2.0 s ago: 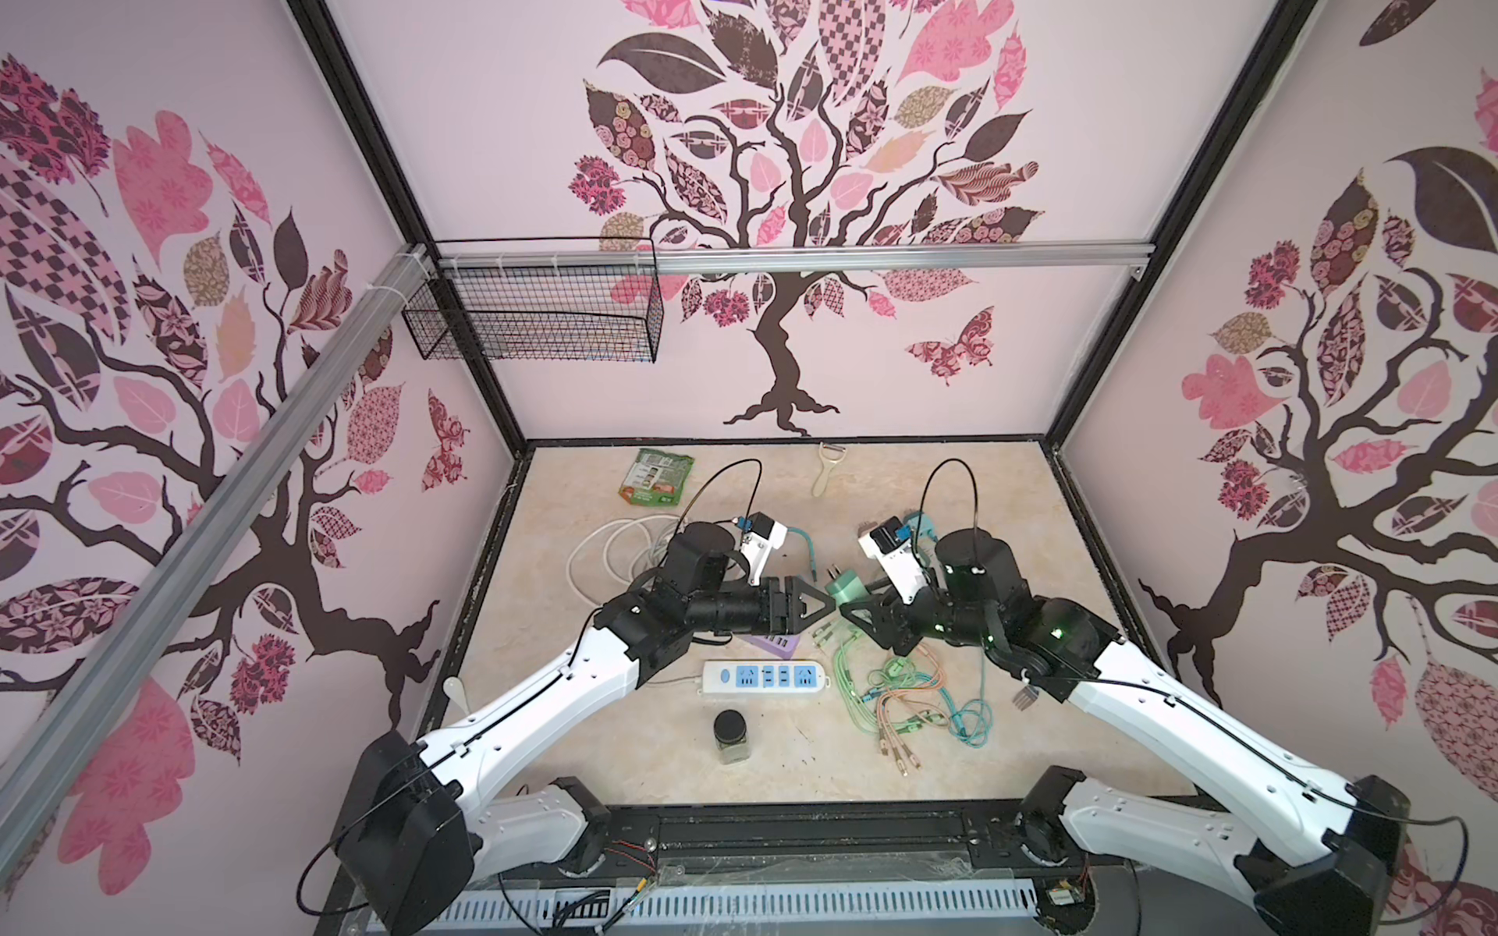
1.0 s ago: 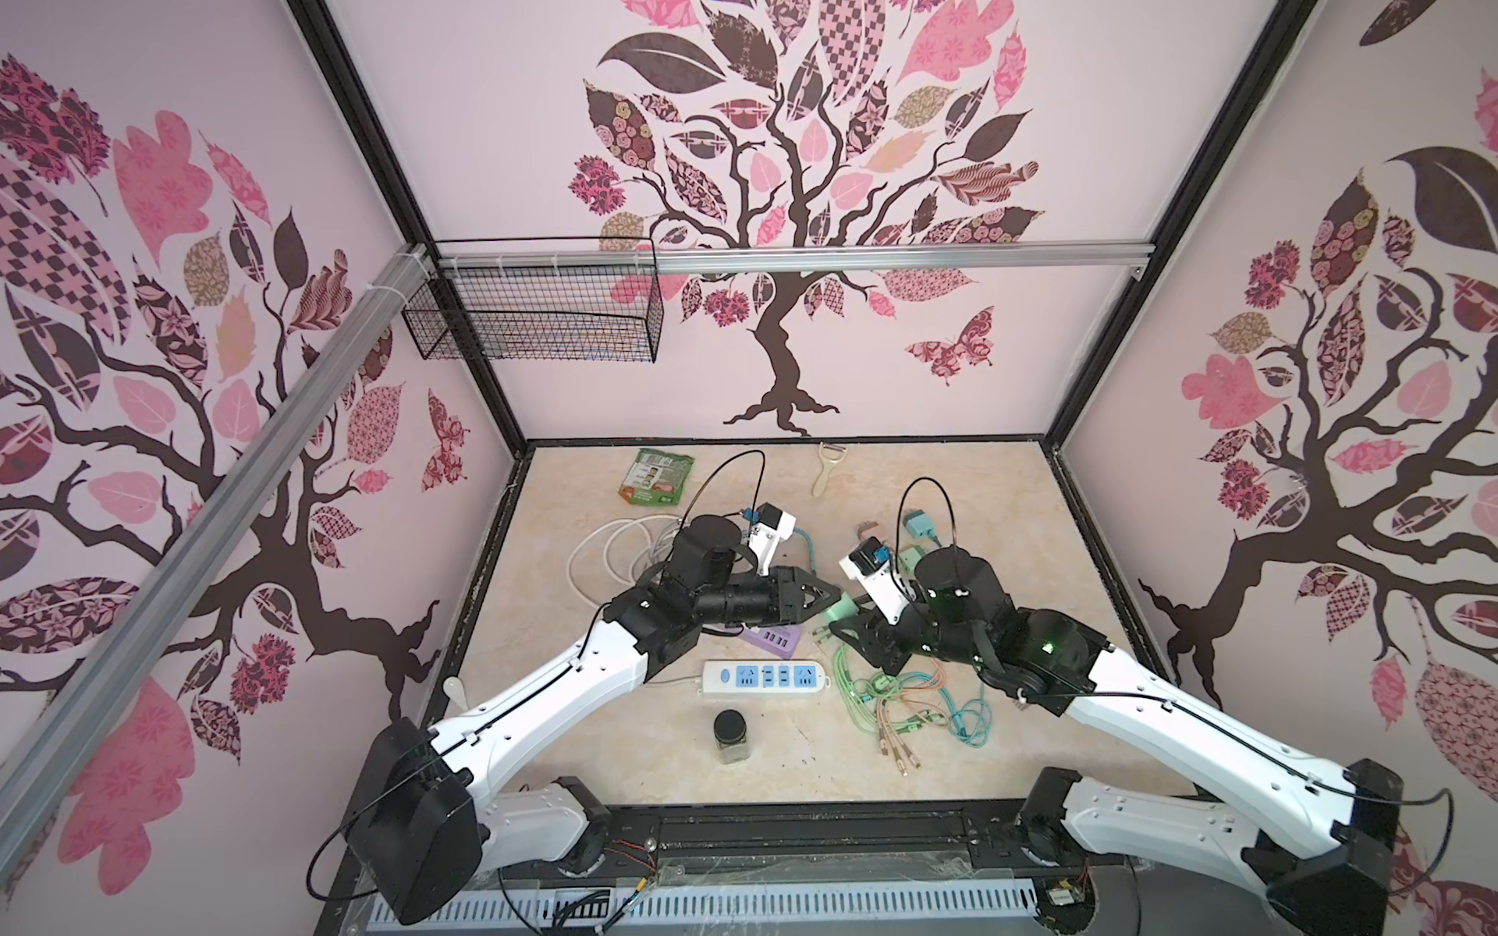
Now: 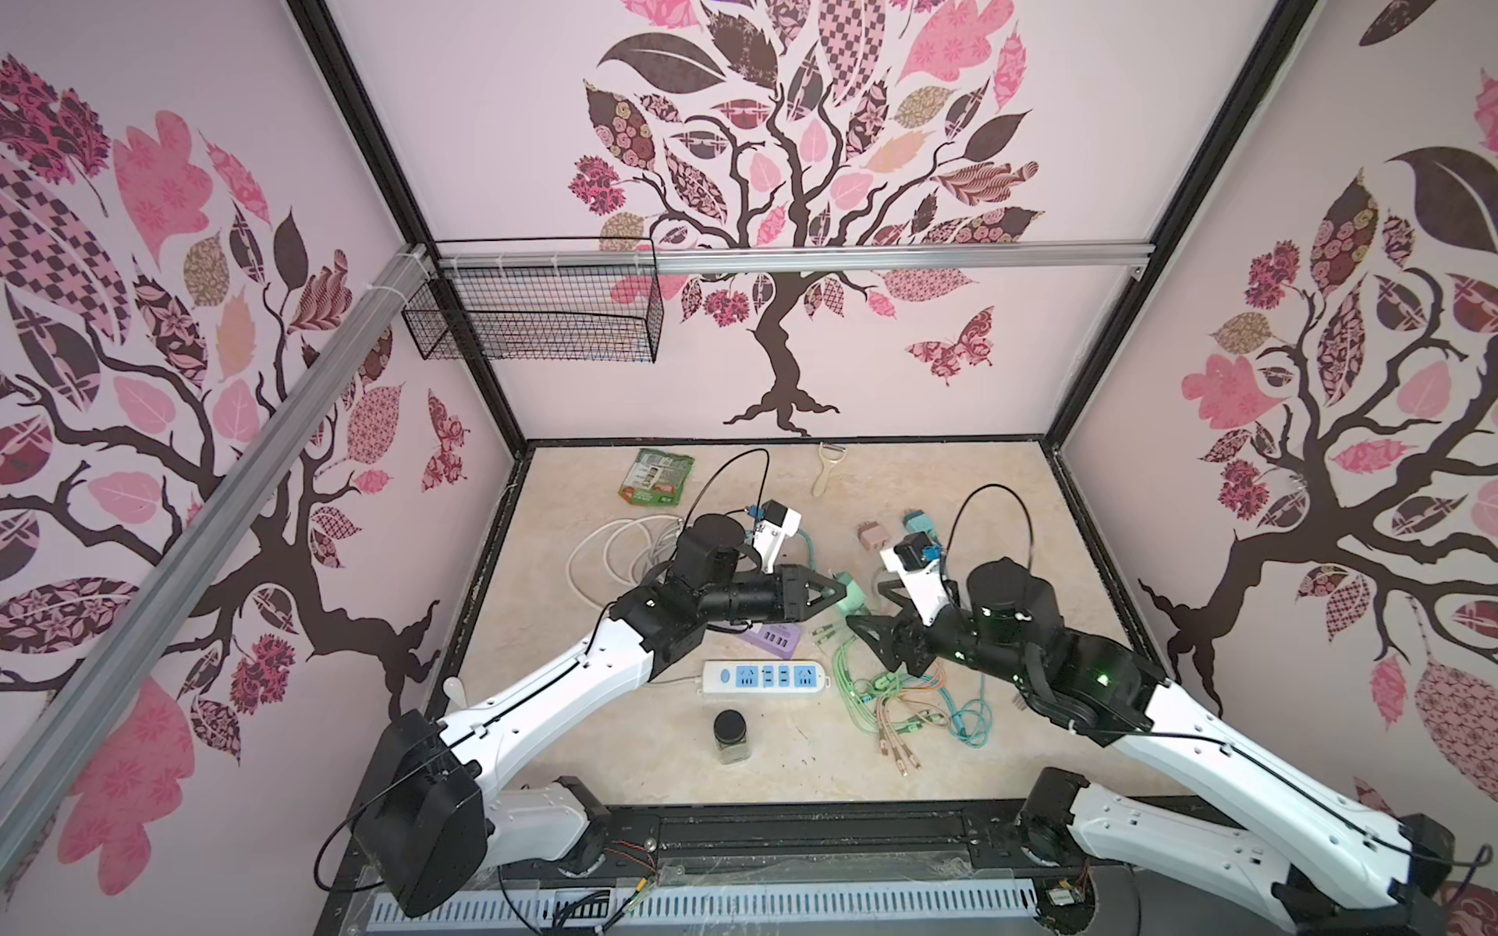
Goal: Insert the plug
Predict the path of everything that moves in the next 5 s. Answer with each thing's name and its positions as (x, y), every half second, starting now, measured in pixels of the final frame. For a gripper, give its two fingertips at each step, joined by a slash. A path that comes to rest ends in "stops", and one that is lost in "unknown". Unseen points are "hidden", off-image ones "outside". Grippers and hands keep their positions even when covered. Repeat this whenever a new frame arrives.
green charger plug: (850, 594) (859, 569) (852, 552) (844, 548) (845, 548) (851, 548) (852, 549) (852, 556) (848, 555) (826, 524) (803, 475)
robot's left gripper: (833, 592)/(842, 591) (844, 565)/(851, 565) (836, 551)/(840, 552) (830, 547)/(832, 549) (831, 550)/(833, 553) (836, 549)/(837, 553) (838, 551)/(839, 555) (840, 556)/(841, 560) (807, 578)/(816, 584) (725, 602)/(746, 600) (704, 630)/(730, 623)
robot's right gripper: (847, 620)/(878, 589) (847, 636)/(861, 617) (856, 593)/(857, 580) (854, 580)/(853, 569) (853, 575)/(853, 565) (853, 563)/(851, 554) (853, 559)/(850, 551) (851, 559)/(849, 553) (848, 561)/(851, 555) (820, 528)/(829, 521) (794, 453)/(805, 447)

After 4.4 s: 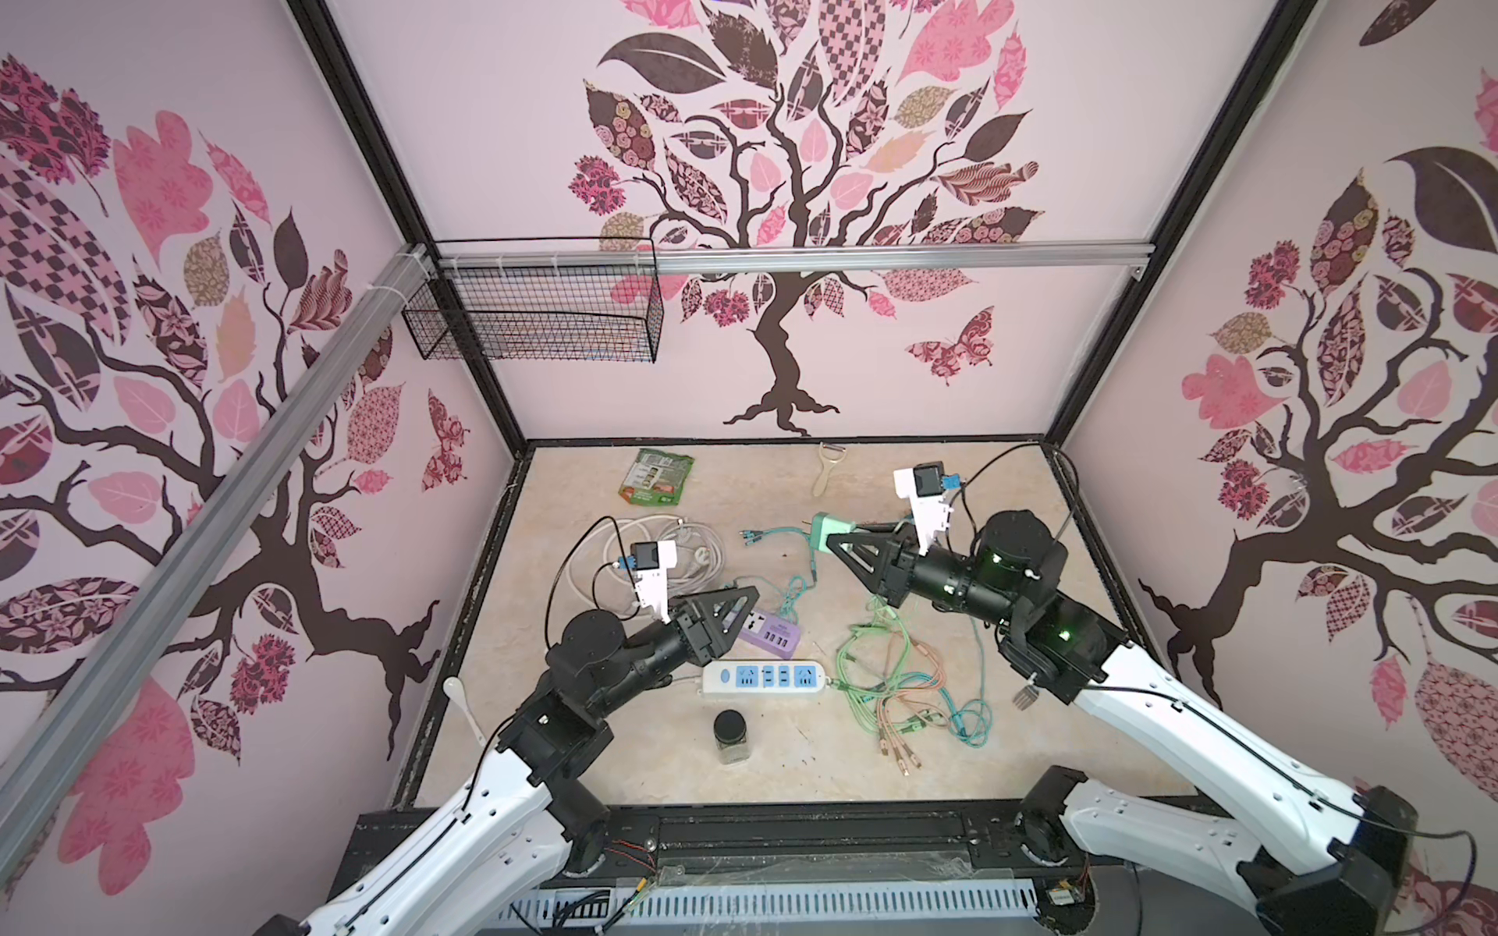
green charger plug: (831, 534) (807, 484) (784, 435) (794, 522) (793, 568) (785, 580) (779, 587) (773, 594) (768, 598) stops
robot's left gripper: (740, 593)/(758, 594) (706, 626)/(732, 620) (694, 640)/(722, 632) (682, 650)/(712, 637) (679, 650)/(707, 633) (685, 629)/(708, 615) (689, 616)/(705, 605) (700, 612)/(712, 604) stops
robot's right gripper: (828, 539)/(837, 532) (798, 467)/(808, 460) (781, 438)/(792, 432) (788, 538)/(799, 533) (789, 569)/(798, 563) (780, 601)/(787, 591) (774, 602)/(782, 592) (767, 608)/(775, 598) stops

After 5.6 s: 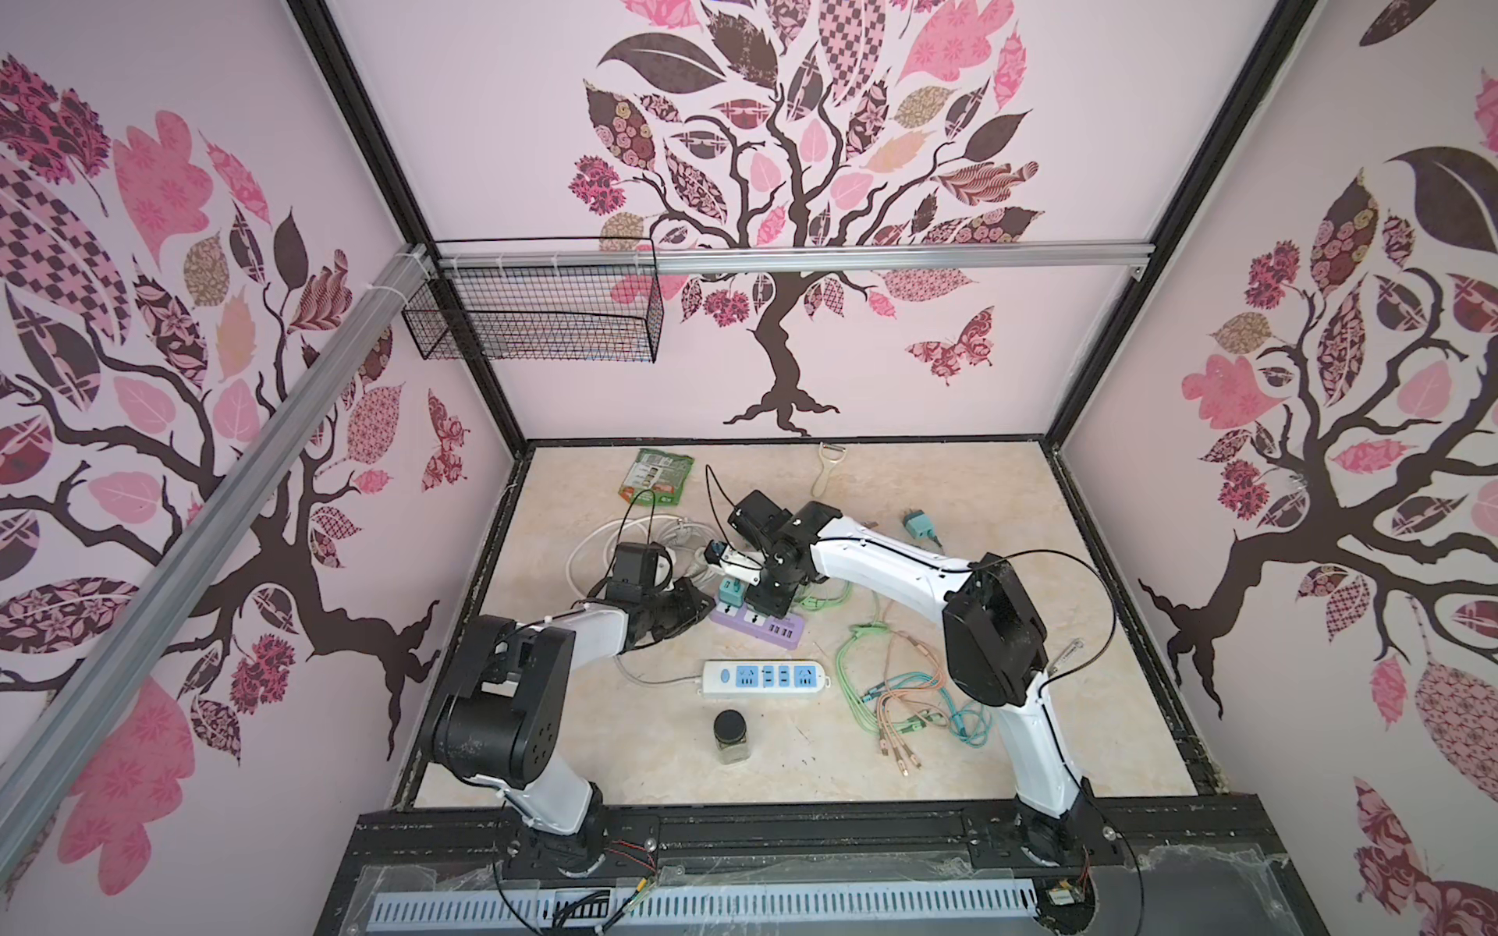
robot's left gripper: (707, 606)/(713, 601) (706, 606)/(713, 601) (705, 606)/(712, 601) (701, 603)/(709, 598) (689, 600)/(701, 592) (680, 600)/(695, 590) (673, 597)/(692, 585) (666, 602)/(689, 589) stops
robot's right gripper: (758, 609)/(764, 595) (756, 610)/(762, 596) (756, 609)/(762, 595) (753, 610)/(760, 596) (745, 614)/(757, 593) (751, 622)/(769, 593) (759, 653)/(778, 618) (784, 645)/(798, 612) (773, 654)/(785, 625) (759, 635)/(765, 614) (781, 642)/(791, 624)

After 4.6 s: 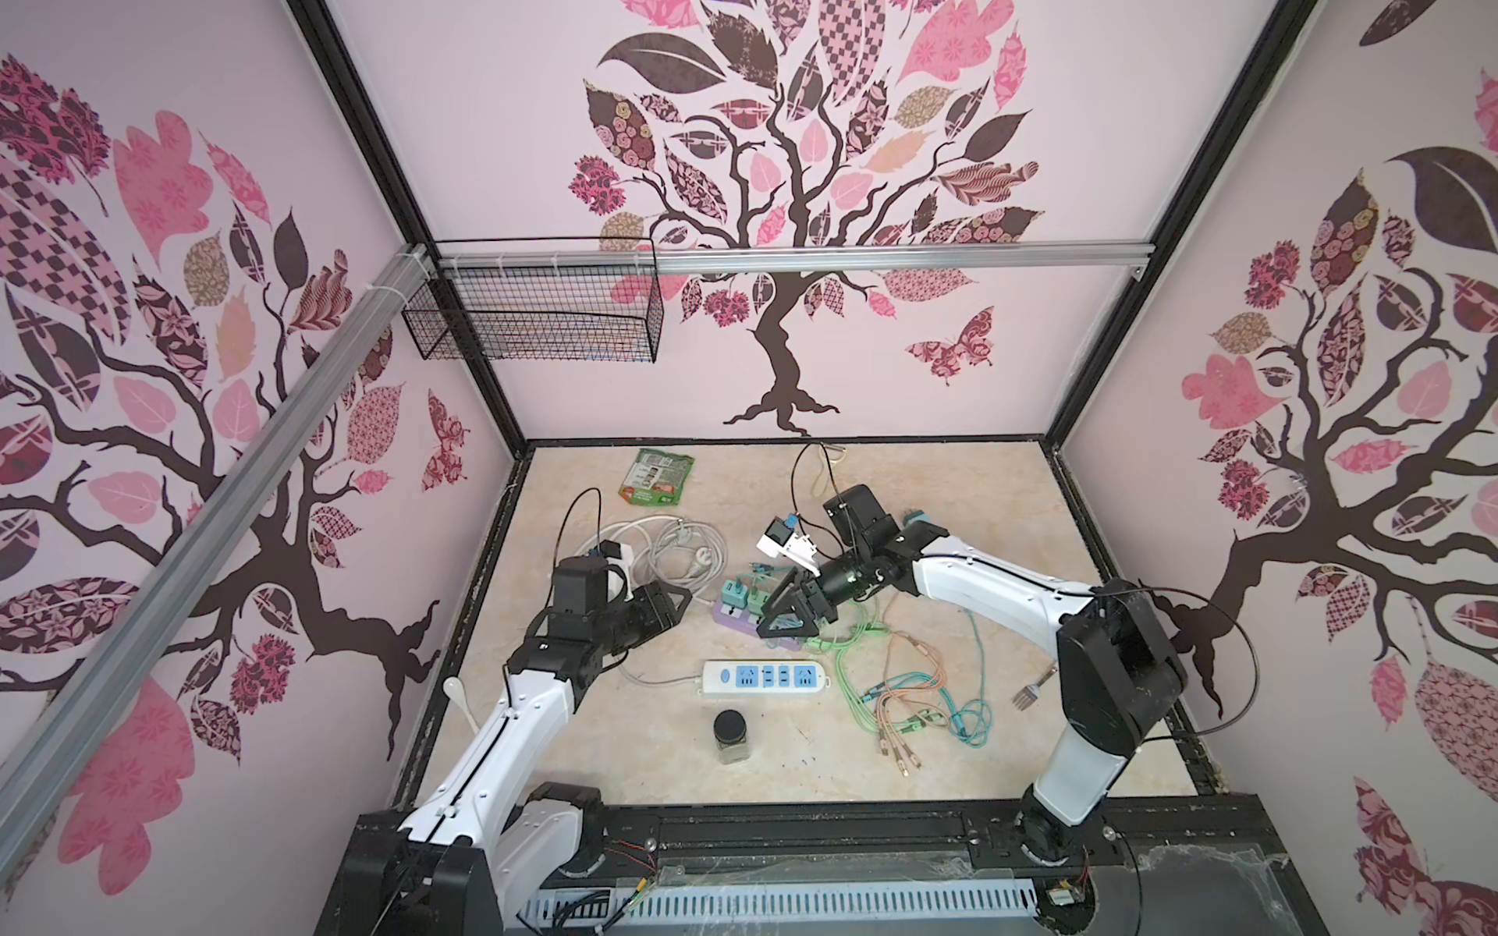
robot's right gripper: (759, 634)/(763, 614) (793, 640)/(806, 622) (841, 617)/(861, 613) (852, 648)/(875, 649) (836, 642)/(853, 644) (826, 610)/(827, 610) (818, 539)/(820, 539) (814, 551)/(824, 551) (848, 545)/(880, 538) (859, 543)/(894, 530) (860, 541)/(888, 531)

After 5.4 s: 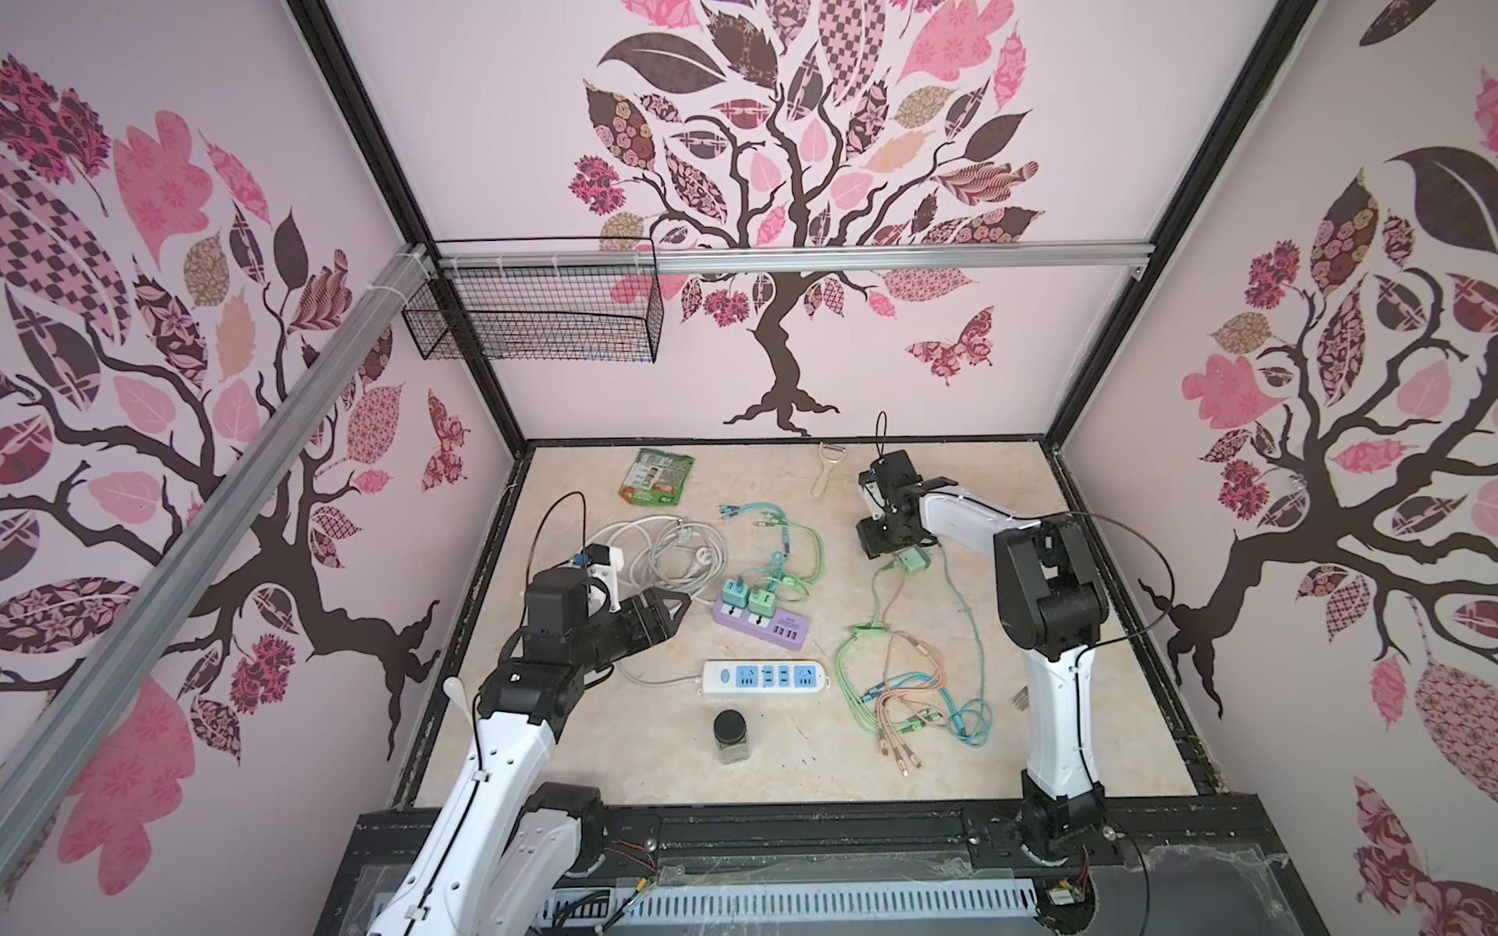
pink charger plug: hidden hidden (883, 511) (867, 509) (842, 538) (820, 576) (814, 586) (814, 589) (814, 590) (814, 578) (817, 555)
robot's left gripper: (655, 614)/(688, 599) (654, 613)/(687, 599) (659, 605)/(691, 591) (673, 593)/(702, 580) (696, 574)/(720, 565) (743, 576)/(765, 570) (775, 581)/(796, 577) (789, 586)/(805, 583) (797, 586)/(806, 584) (797, 576)/(805, 576) (800, 548)/(806, 551)
robot's right gripper: (865, 546)/(890, 538) (867, 547)/(887, 541) (877, 521)/(898, 515) (871, 503)/(892, 493) (833, 563)/(849, 544) (813, 602)/(826, 577) (806, 609)/(818, 582) (803, 612)/(815, 585) (805, 609)/(818, 582) (826, 607)/(850, 570) (823, 625)/(829, 604)

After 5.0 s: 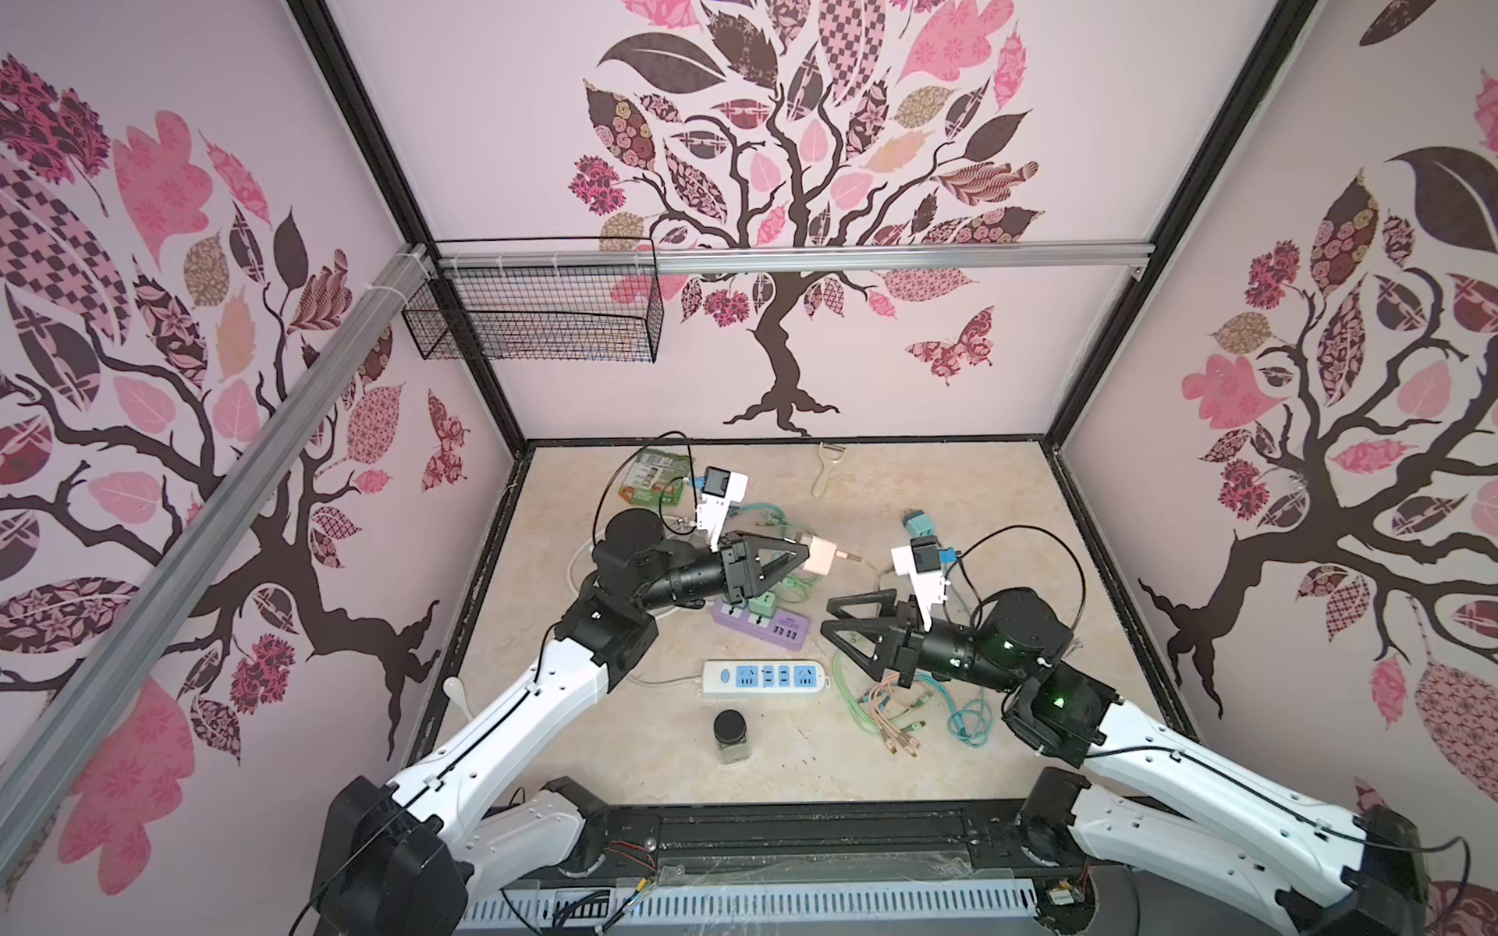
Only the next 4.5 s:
pink charger plug: (817, 555) (817, 559) (819, 559) (821, 559) (822, 559) (824, 557) (810, 502) (742, 431) (656, 494) (695, 604)
robot's left gripper: (800, 548)/(806, 551) (798, 549)/(802, 555) (800, 551)/(803, 557) (801, 552)/(804, 559) (802, 552)/(805, 559) (783, 562)/(794, 582) (724, 597)/(751, 606) (682, 622)/(714, 621) (659, 640)/(691, 635) (634, 666)/(666, 655)
robot's right gripper: (823, 625)/(829, 604) (827, 588)/(825, 573) (824, 578)/(820, 568) (821, 569)/(817, 560) (819, 566)/(816, 559) (825, 567)/(824, 560) (817, 513)/(821, 507) (742, 434)/(748, 431) (654, 498)/(662, 494) (697, 603)/(707, 597)

